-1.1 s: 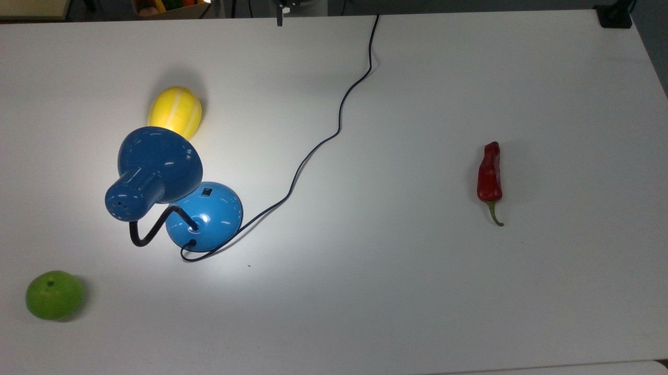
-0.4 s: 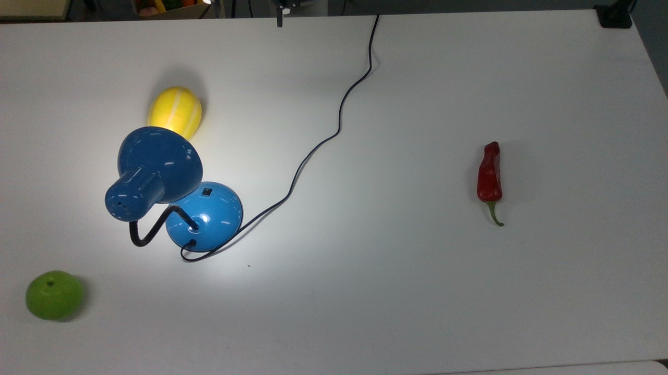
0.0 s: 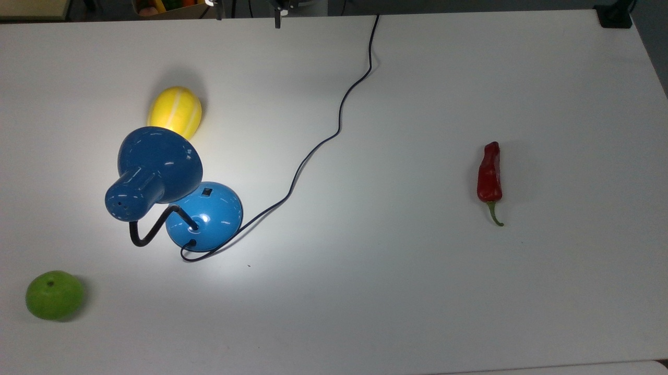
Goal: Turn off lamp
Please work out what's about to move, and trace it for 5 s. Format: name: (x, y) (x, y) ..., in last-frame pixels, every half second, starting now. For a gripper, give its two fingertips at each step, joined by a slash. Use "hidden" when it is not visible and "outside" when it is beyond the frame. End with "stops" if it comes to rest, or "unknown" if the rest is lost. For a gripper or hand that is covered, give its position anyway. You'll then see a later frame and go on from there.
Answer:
gripper: (221, 17)/(273, 23) (243, 26)/(252, 27) (233, 35)/(233, 35) (221, 97)/(222, 97) (223, 137)/(223, 138) (209, 173)/(209, 173) (206, 186)/(206, 186) (205, 191)/(206, 191) (206, 191)/(206, 191) (207, 190)/(207, 190) (210, 185)/(211, 185)

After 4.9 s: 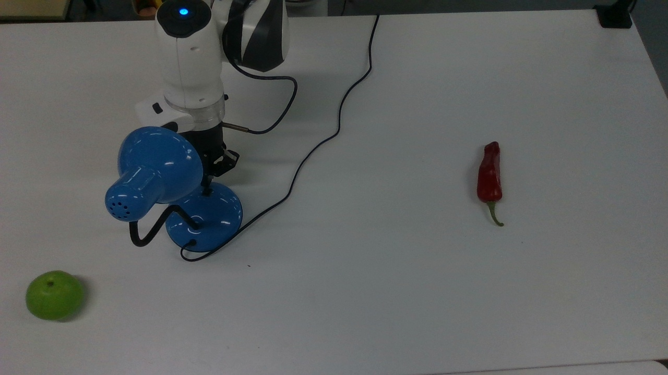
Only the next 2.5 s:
gripper: (210, 186)/(210, 186) (212, 179)/(213, 179) (231, 133)/(231, 133) (257, 49)/(258, 49) (262, 8)/(265, 9) (234, 8)/(282, 11)

